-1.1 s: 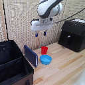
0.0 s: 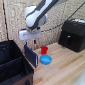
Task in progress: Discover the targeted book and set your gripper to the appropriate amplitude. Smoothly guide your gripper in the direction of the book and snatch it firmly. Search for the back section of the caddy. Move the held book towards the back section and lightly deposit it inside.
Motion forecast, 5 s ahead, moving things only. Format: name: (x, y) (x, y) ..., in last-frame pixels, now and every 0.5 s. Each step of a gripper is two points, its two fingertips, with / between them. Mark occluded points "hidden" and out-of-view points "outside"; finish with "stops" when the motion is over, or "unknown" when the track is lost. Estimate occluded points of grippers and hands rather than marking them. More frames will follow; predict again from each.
dark blue book: (31, 56) (31, 56) (31, 56) (31, 56) (31, 56) (30, 53) (28, 46) (28, 37) (26, 31) (24, 24) (21, 27)
gripper: (35, 43)/(27, 44) (34, 47)/(26, 49) (34, 52)/(27, 53) (34, 52)/(27, 54) (32, 53)/(28, 54) (29, 51)/(28, 52) (27, 42)/(26, 43) (28, 32)/(26, 32) (28, 23)/(26, 23) (26, 19)/(24, 18) (24, 18)/(21, 17)

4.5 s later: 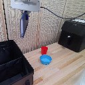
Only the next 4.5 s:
dark blue book: (24, 24) (21, 27) (17, 29) (14, 32) (11, 35) (7, 39) (5, 41) (5, 37) (4, 42) (3, 46)
gripper: (26, 19)/(24, 18) (24, 18)/(21, 17) (20, 23)/(18, 22) (17, 27)/(16, 26) (13, 30)/(12, 29) (8, 39)/(6, 38) (4, 38)/(3, 37) (4, 33)/(3, 33) (2, 35)/(1, 34) (1, 42)/outside

